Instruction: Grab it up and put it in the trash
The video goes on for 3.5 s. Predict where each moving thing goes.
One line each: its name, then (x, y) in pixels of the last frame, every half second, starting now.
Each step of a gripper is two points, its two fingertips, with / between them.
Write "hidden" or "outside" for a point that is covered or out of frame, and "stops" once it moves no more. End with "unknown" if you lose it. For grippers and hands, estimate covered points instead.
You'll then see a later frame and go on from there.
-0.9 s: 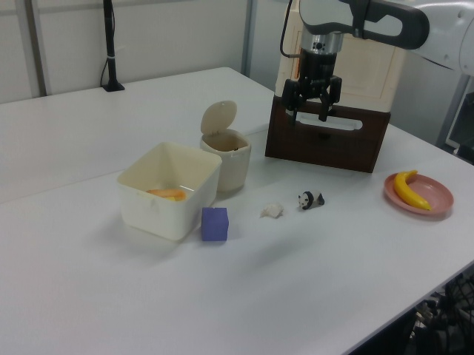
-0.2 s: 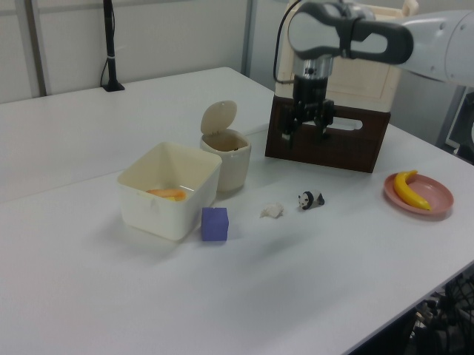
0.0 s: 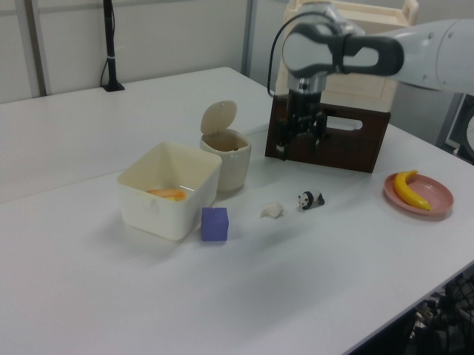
crumpled white paper: (272, 211) (272, 211) (273, 209) (268, 170) (256, 117) hidden hidden hidden
gripper: (311, 153)/(284, 159) (293, 192)/(270, 201) (280, 213)/(266, 221) (269, 186)/(266, 187) (254, 126)/(251, 126) (252, 127)/(232, 126) (262, 122)/(232, 120) (306, 117)/(275, 122)

